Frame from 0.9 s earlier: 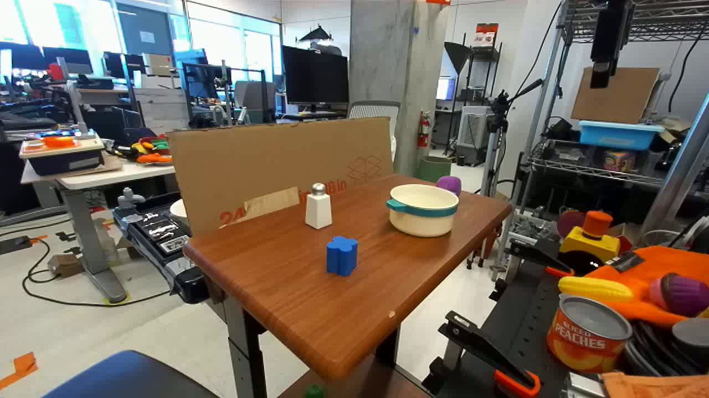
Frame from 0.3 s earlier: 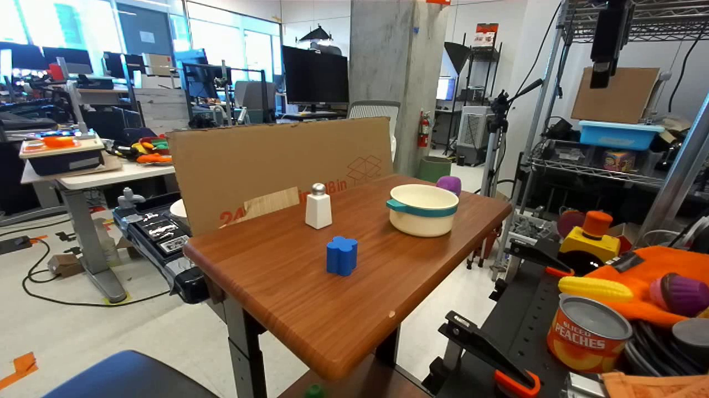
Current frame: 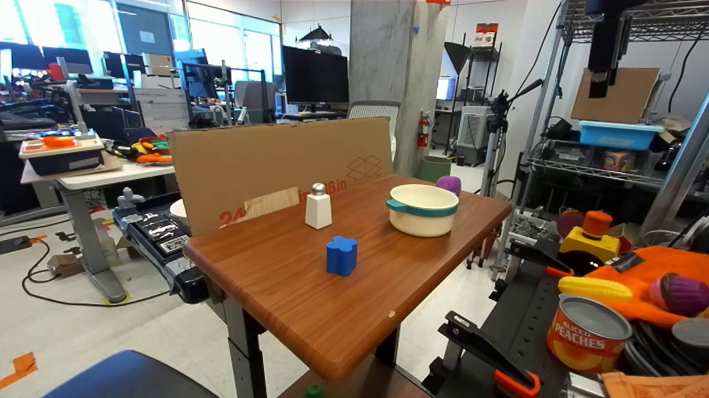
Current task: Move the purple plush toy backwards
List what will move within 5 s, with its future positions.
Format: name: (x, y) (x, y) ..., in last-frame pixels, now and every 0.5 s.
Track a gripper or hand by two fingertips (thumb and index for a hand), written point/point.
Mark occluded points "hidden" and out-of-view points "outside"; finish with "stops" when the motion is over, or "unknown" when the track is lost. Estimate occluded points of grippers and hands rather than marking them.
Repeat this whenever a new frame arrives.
purple plush toy: (449, 188) (449, 188) (449, 188) (449, 188) (449, 188) (443, 185) (430, 166) (396, 178) (377, 189) (379, 189) (386, 189)
human hand: outside outside outside outside (676, 137)/(656, 153) outside (671, 87)/(635, 115) (660, 90)/(622, 117) (668, 84)/(629, 117) (699, 62)/(685, 81) outside
gripper: (607, 86)/(599, 98) (578, 131)/(560, 142) (534, 170)/(508, 181) (484, 171)/(457, 181) (462, 182)/(436, 193) (450, 195)/(436, 202) (428, 186)/(428, 186) (392, 195)/(392, 195) (377, 209)/(372, 211) (388, 194)/(366, 202) (425, 138)/(395, 151)

